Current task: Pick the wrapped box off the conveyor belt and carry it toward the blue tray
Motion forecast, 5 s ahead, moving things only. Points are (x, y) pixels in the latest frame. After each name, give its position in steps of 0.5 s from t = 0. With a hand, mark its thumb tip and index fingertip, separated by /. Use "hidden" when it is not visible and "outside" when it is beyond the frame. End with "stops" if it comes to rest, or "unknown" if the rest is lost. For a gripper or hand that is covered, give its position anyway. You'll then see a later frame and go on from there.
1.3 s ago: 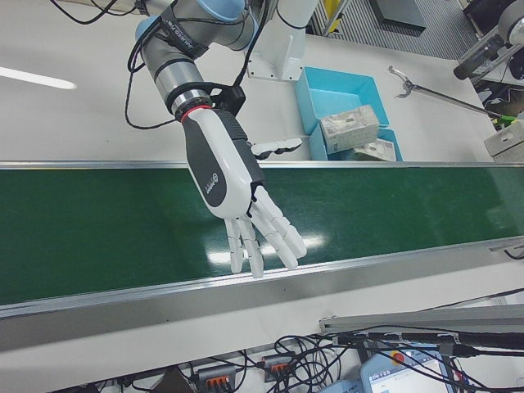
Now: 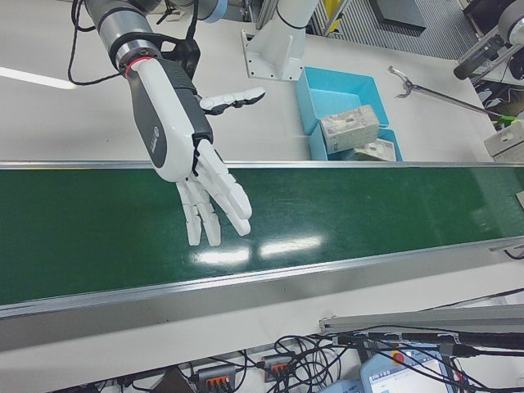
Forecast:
plastic-wrapped white box: (522, 194) (522, 195) (522, 195) (522, 196) (521, 196) (519, 197) (516, 197) (509, 197) (503, 197) (497, 197) (491, 197)
white five-fingered robot hand: (264, 92)/(248, 216) (262, 80)/(240, 205) (259, 67)/(232, 194) (257, 59)/(226, 186) (258, 66)/(229, 191) (260, 73)/(231, 196) (261, 79)/(233, 200) stops

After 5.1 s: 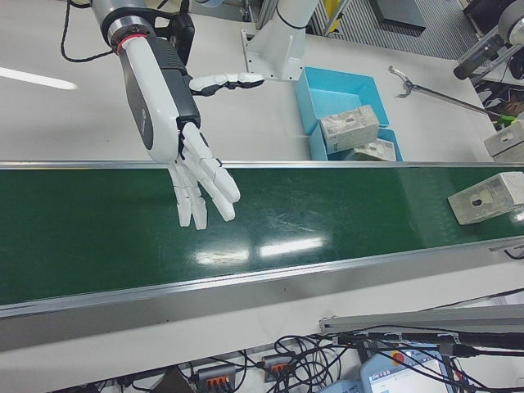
plastic-wrapped white box: (489, 197) (482, 198) (476, 198) (469, 198) (461, 199) (452, 199) (444, 200) (436, 200) (427, 201) (418, 201) (408, 202)
white five-fingered robot hand: (264, 79)/(237, 200) (269, 83)/(246, 202) (274, 86)/(254, 204) (278, 89)/(262, 207) (282, 89)/(265, 209) (285, 90)/(269, 210) (284, 94)/(267, 214) (280, 101)/(262, 220) (275, 108)/(257, 226) (260, 120)/(241, 239) (256, 129)/(239, 246)

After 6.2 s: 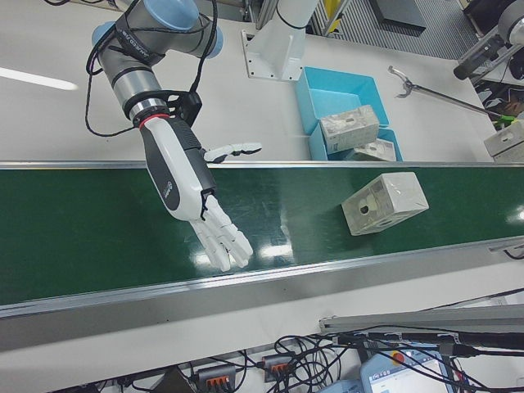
plastic-wrapped white box: (385, 203) (374, 203) (363, 204) (352, 204) (341, 205) (328, 206) (315, 206) (302, 206) (290, 206) (281, 203) (274, 198)
white five-fingered robot hand: (261, 147)/(251, 254) (260, 151)/(249, 257) (260, 155)/(247, 259) (261, 157)/(248, 261) (263, 158)/(251, 262) (266, 160)/(256, 262) (272, 162)/(263, 262) (277, 165)/(270, 262) (279, 165)/(273, 261) (280, 164)/(277, 255) (279, 164)/(284, 245)

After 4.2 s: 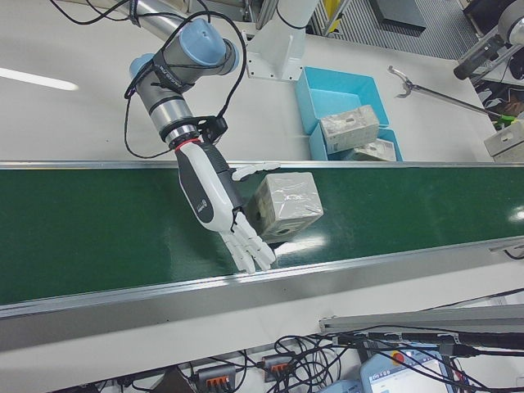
plastic-wrapped white box: (284, 206) (278, 201) (279, 189) (294, 168) (326, 122) (359, 75) (380, 43) (379, 39) (378, 35) (361, 59) (351, 82)
white printed box: (516, 155) hidden hidden hidden hidden hidden hidden hidden (522, 197) stops
white five-fingered robot hand: (280, 165)/(274, 260) (280, 164)/(280, 250) (286, 155)/(289, 232) (305, 131)/(300, 202) (333, 88)/(335, 153) (362, 44)/(370, 103) (380, 14)/(394, 70) (377, 10)/(397, 68) (374, 5)/(400, 65) (374, 10)/(404, 68) (373, 15)/(407, 73)

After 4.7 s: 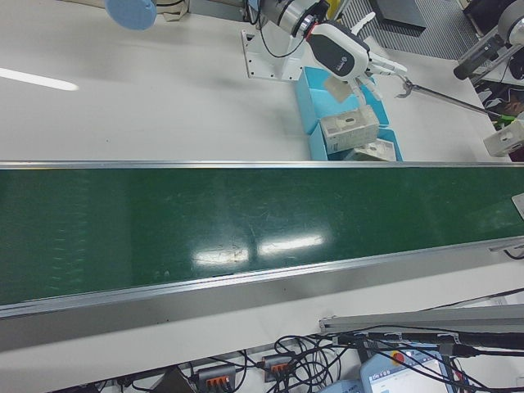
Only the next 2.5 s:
plastic-wrapped white box: (350, 75) (352, 88) (354, 101) (355, 107) stops
white five-fingered robot hand: (374, 14)/(407, 70) (372, 16)/(407, 75) (370, 17)/(407, 79) (341, 34)/(367, 104) (296, 58)/(302, 140) (272, 69)/(264, 153)

